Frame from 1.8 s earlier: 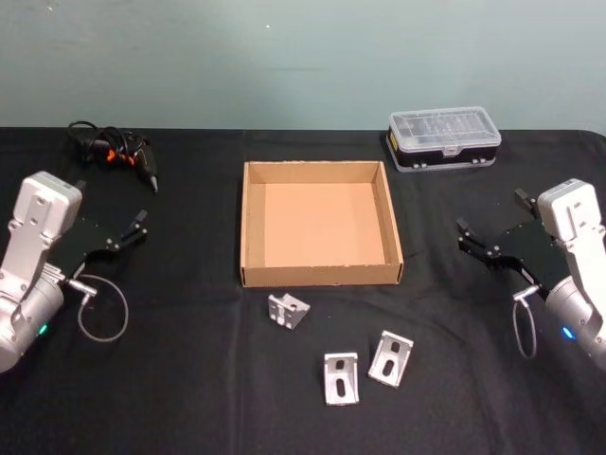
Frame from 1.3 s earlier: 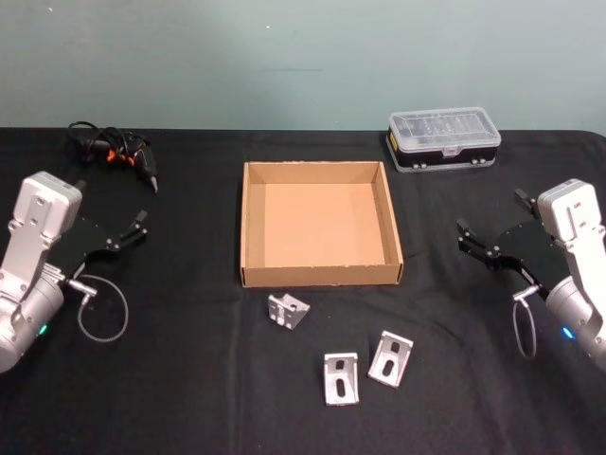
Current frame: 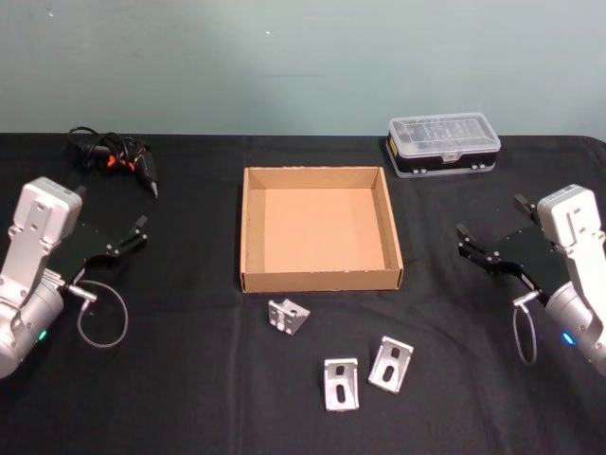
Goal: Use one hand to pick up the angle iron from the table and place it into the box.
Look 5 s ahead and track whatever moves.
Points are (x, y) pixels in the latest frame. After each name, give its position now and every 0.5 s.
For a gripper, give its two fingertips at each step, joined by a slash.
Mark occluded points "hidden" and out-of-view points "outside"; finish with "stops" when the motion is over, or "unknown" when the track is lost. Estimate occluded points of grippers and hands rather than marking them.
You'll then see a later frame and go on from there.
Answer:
silver angle bracket: (391, 361) (391, 361) (391, 361) (391, 361) (391, 361) (391, 361) (391, 361) (391, 361) (393, 363) (398, 361) (397, 323)
robot's right gripper: (463, 226)/(517, 197) (467, 227)/(522, 195) (460, 250)/(509, 208) (442, 307)/(473, 257) (413, 367)/(433, 312) (398, 372)/(417, 318) (391, 369)/(412, 318) (390, 367)/(410, 320) (397, 362)/(408, 336) (406, 352)/(409, 345) (409, 323)/(413, 316)

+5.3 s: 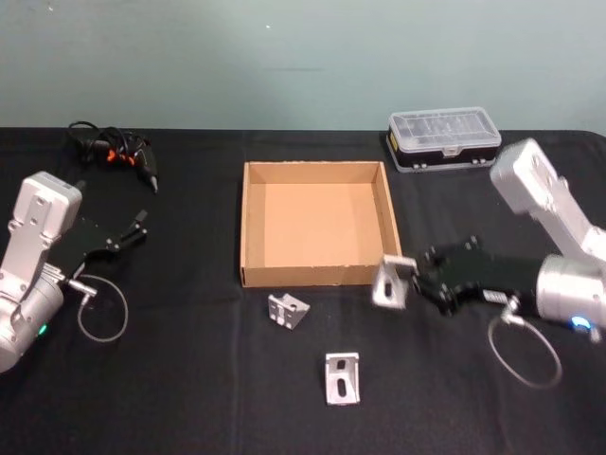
silver angle bracket: (393, 282) (369, 224) (367, 221) (361, 234) (356, 239) stops
robot's right gripper: (404, 275)/(408, 268) (379, 216)/(384, 209) (375, 208)/(380, 202) (367, 224)/(372, 219) (360, 229)/(373, 214) (356, 225)/(386, 193) (358, 236)/(386, 188) (349, 306)/(356, 245) (347, 356)/(343, 293) (348, 391)/(341, 327) (341, 391)/(337, 328)

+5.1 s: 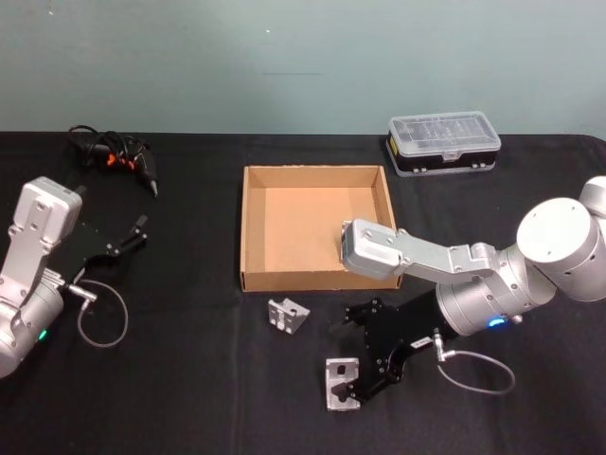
silver angle bracket: (342, 381) (342, 381) (339, 366) (331, 323) (318, 235) (312, 235) (307, 234) (308, 242) stops
robot's right gripper: (340, 389)/(336, 329) (339, 378)/(337, 344) (344, 362)/(343, 355) (334, 315)/(335, 309) (329, 215)/(333, 210) (317, 210)/(321, 207) (317, 223)/(320, 220) (316, 231)/(325, 224) (309, 229)/(335, 206) (309, 231)/(350, 195) (308, 264)/(349, 223)

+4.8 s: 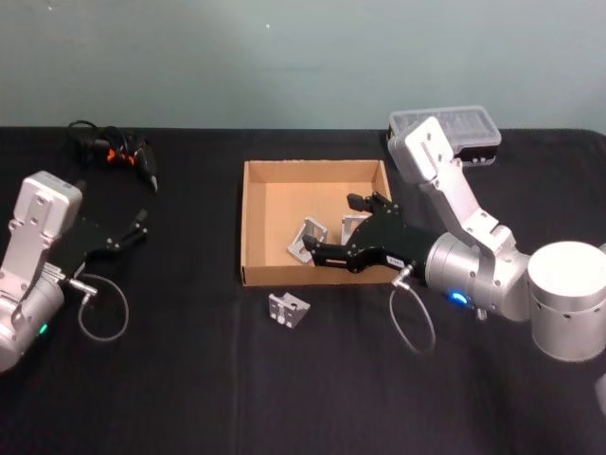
silver angle bracket: (288, 313) (288, 313) (288, 313) (288, 313) (288, 313) (288, 313) (287, 310) (287, 310) (278, 293) (269, 276) (273, 246)
robot's right gripper: (309, 244)/(350, 205) (300, 300)/(336, 255) (278, 329)/(312, 282) (270, 334)/(304, 287) (263, 334)/(296, 288) (264, 331)/(292, 293) (276, 322)/(287, 306) (281, 319)/(286, 312) (281, 305)/(285, 298) (264, 282)/(269, 275) (267, 252)/(272, 245)

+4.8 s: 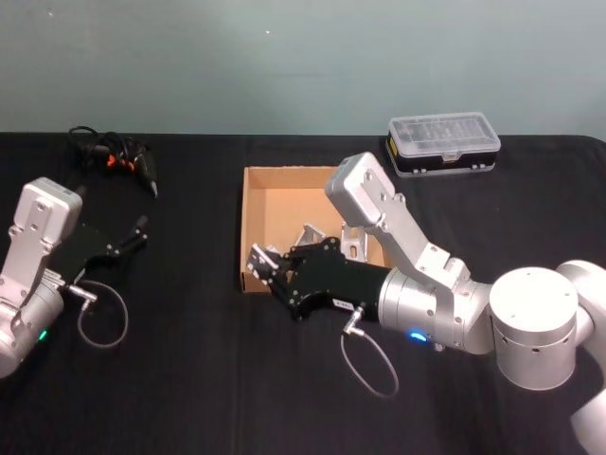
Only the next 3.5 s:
silver angle bracket: (265, 263) (286, 220) (324, 189) (326, 187) (327, 193) (327, 209) stops
robot's right gripper: (263, 266)/(268, 258) (284, 223)/(290, 216) (319, 193)/(325, 188) (324, 189)/(330, 184) (320, 194)/(325, 190) (320, 197)/(330, 190) (317, 199)/(347, 178) (350, 202)/(397, 173)

